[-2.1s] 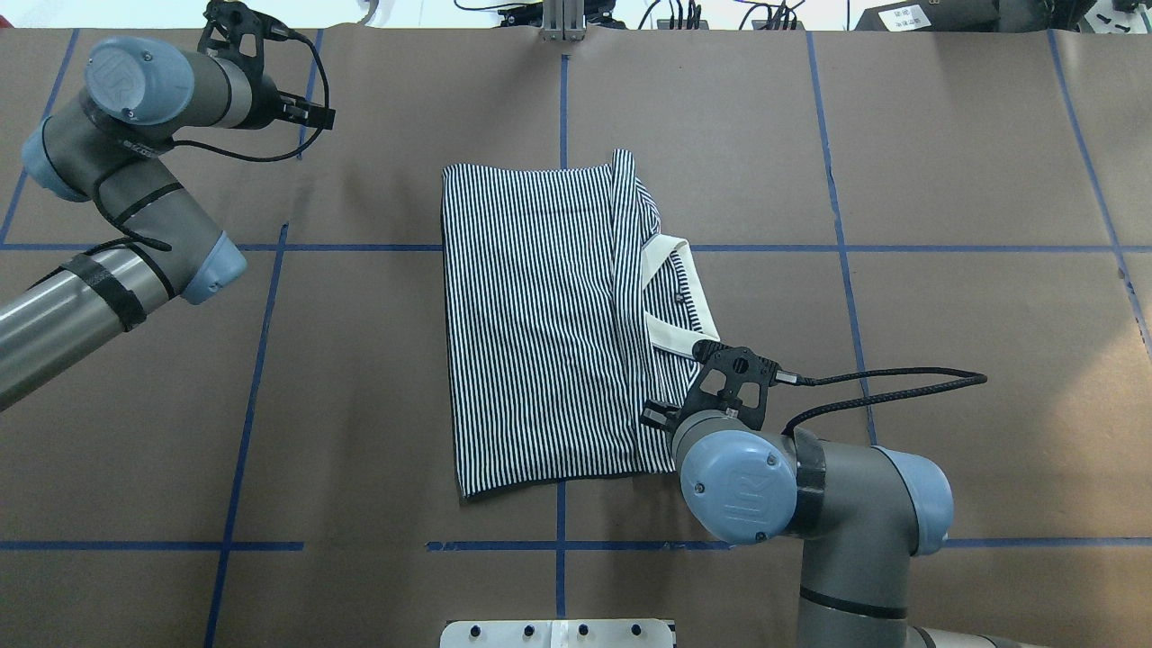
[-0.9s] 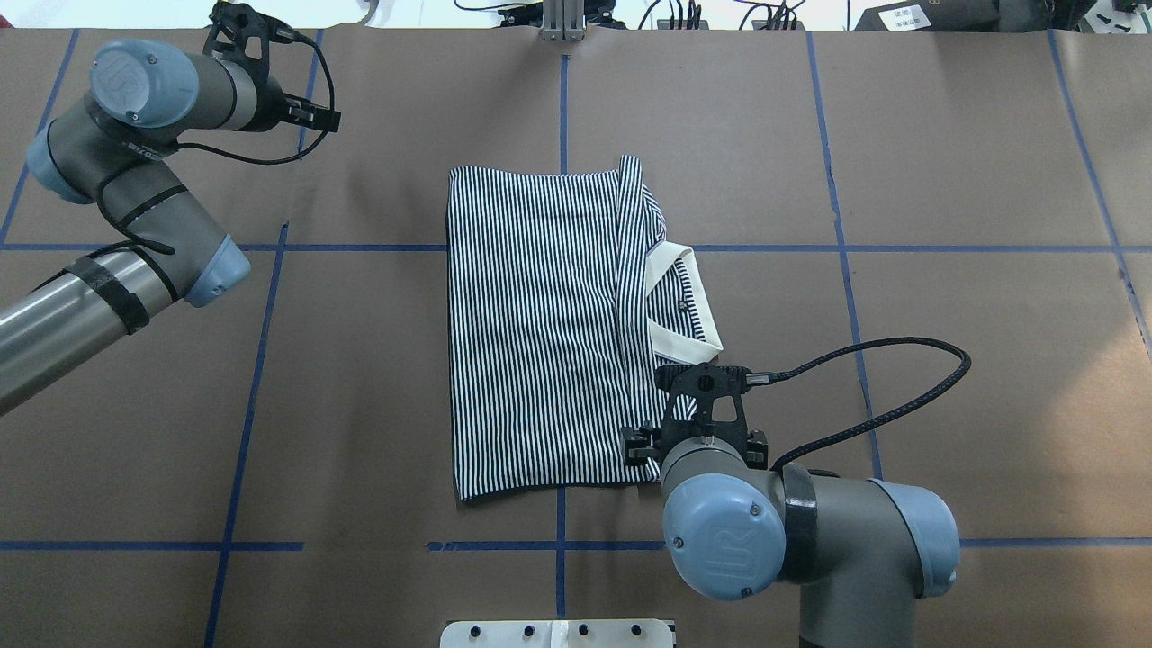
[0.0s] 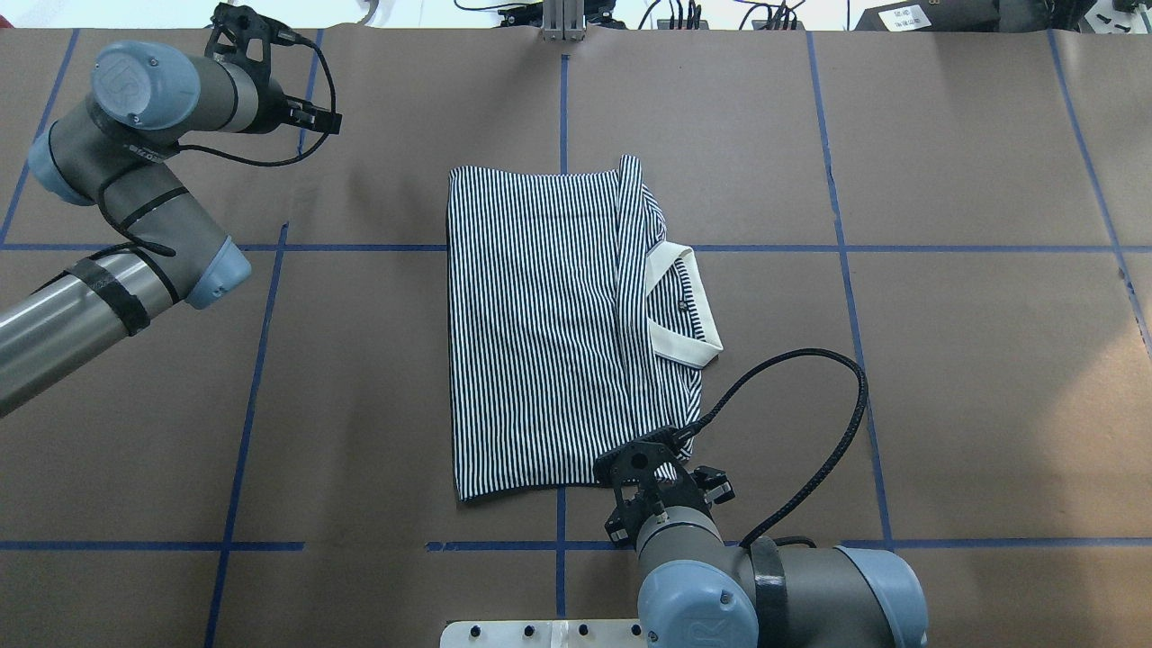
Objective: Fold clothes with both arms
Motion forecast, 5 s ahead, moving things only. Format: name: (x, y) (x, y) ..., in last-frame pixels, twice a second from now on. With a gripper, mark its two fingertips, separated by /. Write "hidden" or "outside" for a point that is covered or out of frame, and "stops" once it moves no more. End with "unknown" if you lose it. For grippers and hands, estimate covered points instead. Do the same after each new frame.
robot's left gripper: (278, 100)/(335, 120) (277, 102)/(335, 122) (277, 102)/(334, 122) (277, 102)/(334, 122) (277, 102)/(334, 122) (278, 103)/(336, 123) (280, 105)/(337, 125) (281, 106)/(338, 126) (287, 114)/(344, 133) stops
robot's right gripper: (644, 489)/(679, 473) (641, 488)/(664, 474) (645, 487)/(665, 475) (655, 472)/(661, 468) (655, 451)/(655, 451) (639, 454)/(648, 448) (645, 456)/(646, 456) (644, 460)/(653, 454) stops

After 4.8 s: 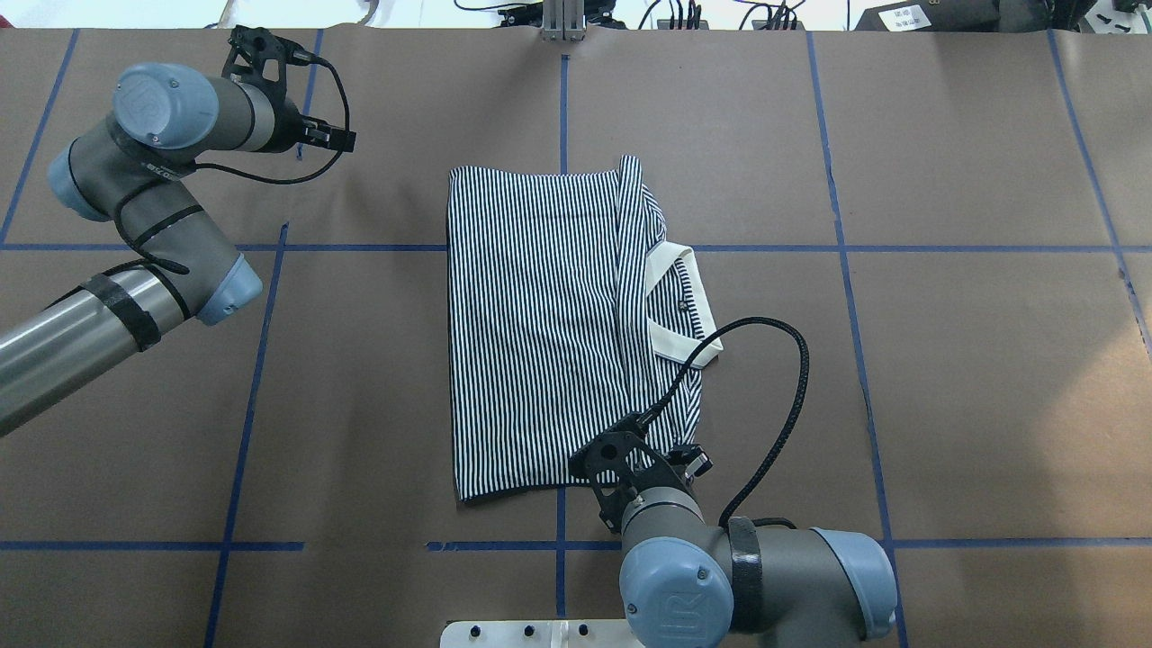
striped shirt with white collar: (567, 328) (567, 328) (572, 331) (583, 337) stops
robot's right gripper: (642, 468)/(658, 457) (652, 452)/(655, 450) (693, 431)/(693, 431) (740, 459)/(740, 458) (730, 476)/(750, 469) (708, 405)/(747, 391) (661, 358)/(715, 341) (656, 365)/(721, 344) (668, 378)/(732, 355) (679, 382)/(743, 358) (711, 366)/(773, 339)

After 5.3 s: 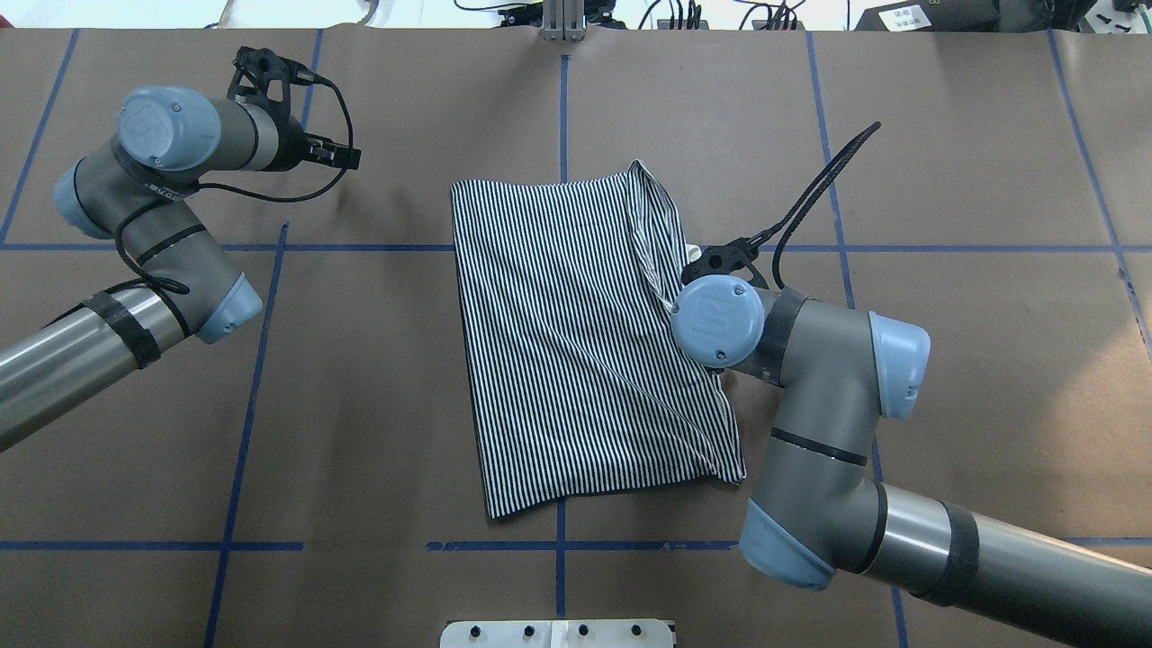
robot's left gripper: (300, 138)/(355, 156) (302, 137)/(357, 155) (303, 136)/(358, 154) (302, 138)/(358, 156) (302, 139)/(357, 156) (300, 139)/(356, 157) (301, 140)/(356, 157) (310, 141)/(365, 158) (349, 201)/(403, 205) (421, 322)/(481, 316) (467, 434)/(516, 417)
robot's right gripper: (743, 356)/(805, 328) (747, 336)/(812, 309) (643, 298)/(710, 278) (625, 295)/(689, 277) (647, 302)/(709, 283) (658, 304)/(720, 285) (711, 281)/(771, 258) (745, 254)/(809, 229) (751, 277)/(826, 262) (735, 302)/(805, 308) (729, 308)/(795, 328)

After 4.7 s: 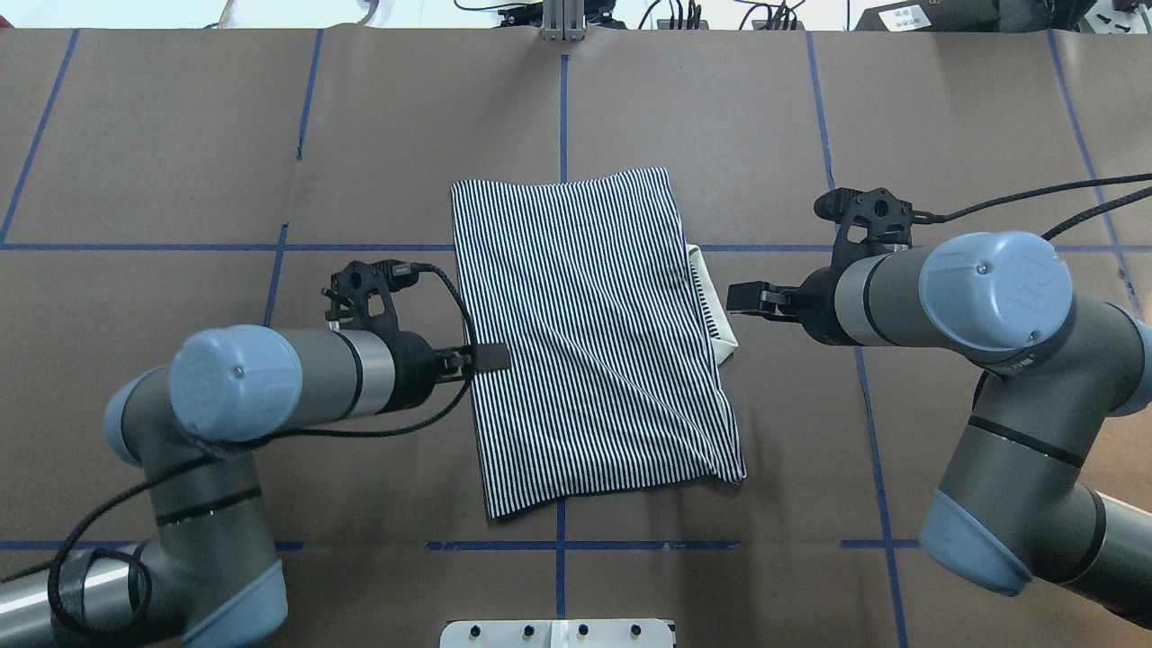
robot's left gripper: (443, 366)/(505, 356) (472, 451)/(508, 436) (471, 487)/(502, 470) (479, 505)/(510, 489) (481, 509)/(512, 492) (487, 510)/(514, 496) (489, 510)/(514, 497) (490, 510)/(515, 497) (489, 510)/(514, 497) (490, 507)/(510, 496) (501, 501)/(501, 501)

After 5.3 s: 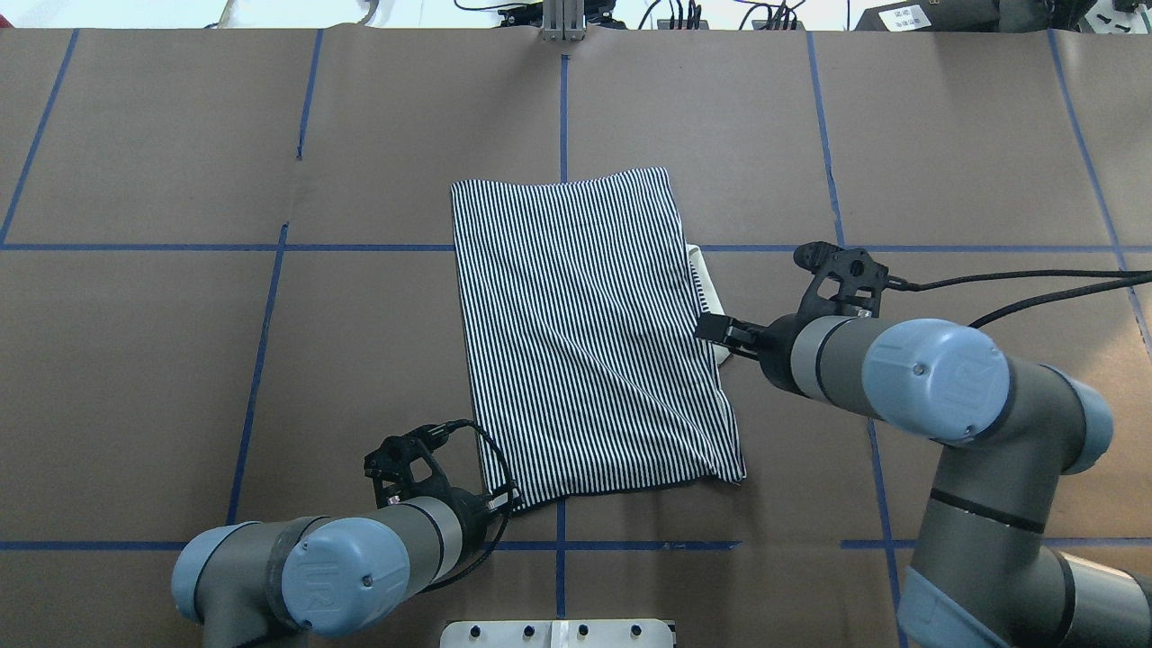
striped shirt with white collar: (592, 340) (592, 340) (592, 340) (592, 340) (592, 340) (592, 340) (591, 340) (590, 369) (590, 411) (593, 412) (593, 389)
robot's left gripper: (501, 501)/(502, 500) (504, 499)/(505, 499) (510, 499)/(511, 499) (510, 500)/(511, 499) (510, 501)/(511, 500) (511, 500)/(512, 500) (516, 495)/(517, 495) (512, 472)/(512, 472) (471, 478)/(472, 477) (452, 436)/(453, 435) (466, 316)/(467, 315)
robot's right gripper: (706, 330)/(771, 352) (661, 390)/(721, 418) (678, 417)/(724, 446) (681, 428)/(725, 457) (685, 440)/(714, 459) (688, 443)/(704, 455) (680, 434)/(684, 437) (670, 428)/(674, 432) (667, 479)/(671, 482) (663, 495)/(668, 499) (665, 420)/(669, 424)

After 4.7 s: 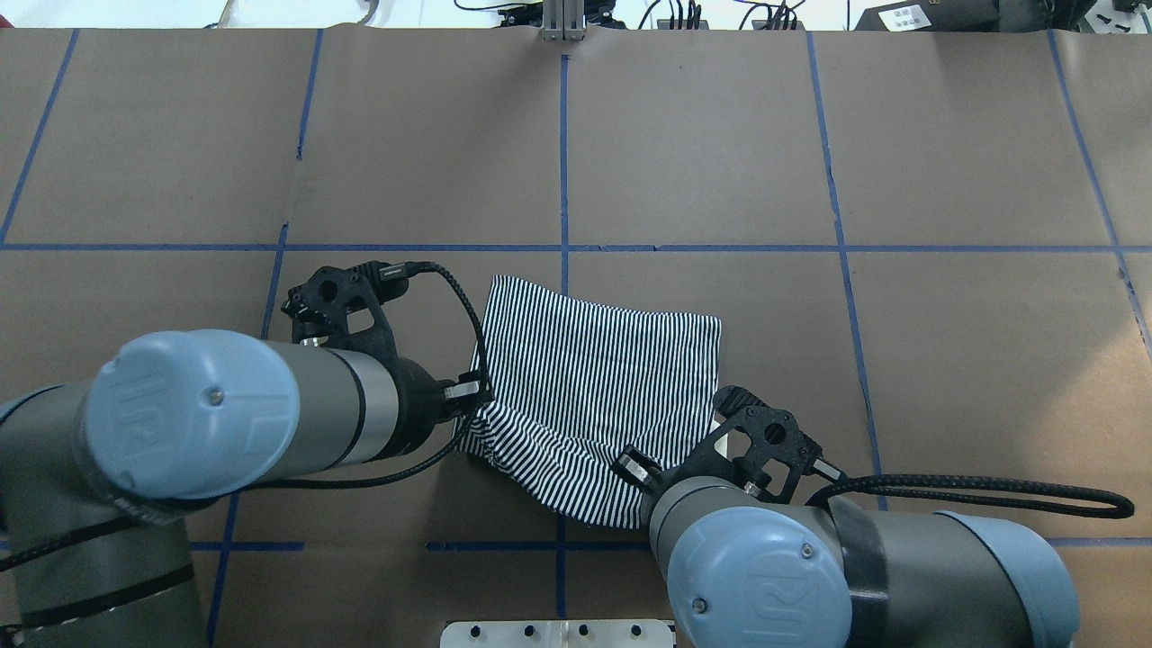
striped shirt with white collar: (594, 403) (593, 382) (596, 372) (596, 366) (597, 363) (597, 360) (596, 357) (606, 343) (619, 323) (627, 311) (634, 300)
robot's left gripper: (462, 401)/(463, 401) (471, 289)/(472, 289) (484, 265)/(485, 265) (498, 263)/(499, 262) (488, 261)/(496, 260) (431, 235)/(489, 235) (415, 230)/(479, 232) (415, 230)/(479, 232) (413, 231)/(477, 232) (409, 235)/(474, 236) (440, 264)/(503, 264)
robot's right gripper: (662, 481)/(667, 485) (665, 390)/(670, 394) (663, 327)/(667, 330) (658, 307)/(662, 310) (661, 298)/(671, 304) (642, 278)/(691, 300) (605, 307)/(672, 327) (601, 320)/(666, 331) (640, 285)/(701, 292) (675, 205)/(739, 212) (679, 187)/(748, 199)

